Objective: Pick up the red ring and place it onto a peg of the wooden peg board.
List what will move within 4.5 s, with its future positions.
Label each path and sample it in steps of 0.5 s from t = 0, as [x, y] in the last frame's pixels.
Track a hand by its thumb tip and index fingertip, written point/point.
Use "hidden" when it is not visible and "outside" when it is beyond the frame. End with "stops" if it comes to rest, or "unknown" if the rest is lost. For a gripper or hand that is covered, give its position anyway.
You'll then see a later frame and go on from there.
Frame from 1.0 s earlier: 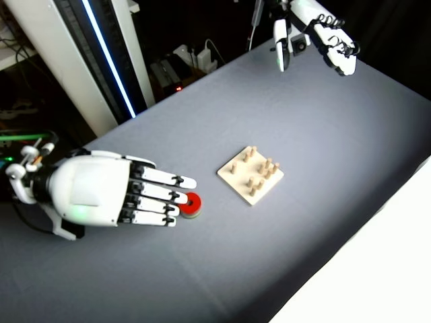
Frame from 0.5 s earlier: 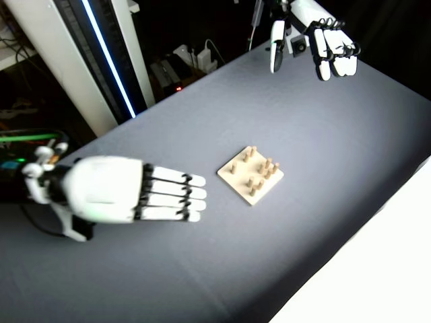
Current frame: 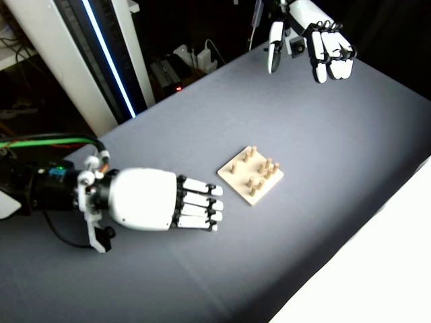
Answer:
left robot hand: [181, 193]/[222, 191] [181, 196]/[212, 195] [181, 199]/[203, 200] [191, 188]/[210, 189] [219, 160]/[238, 160] [225, 159]/[245, 159] [226, 162]/[247, 161] [225, 159]/[256, 159] [180, 143]/[240, 146] [136, 128]/[218, 135]
right robot hand: [271, 72]/[321, 82] [270, 72]/[321, 82] [270, 72]/[321, 83] [271, 72]/[322, 82] [275, 71]/[328, 78] [281, 69]/[337, 70] [284, 68]/[341, 66] [284, 67]/[340, 66] [278, 62]/[338, 56] [273, 57]/[336, 45]

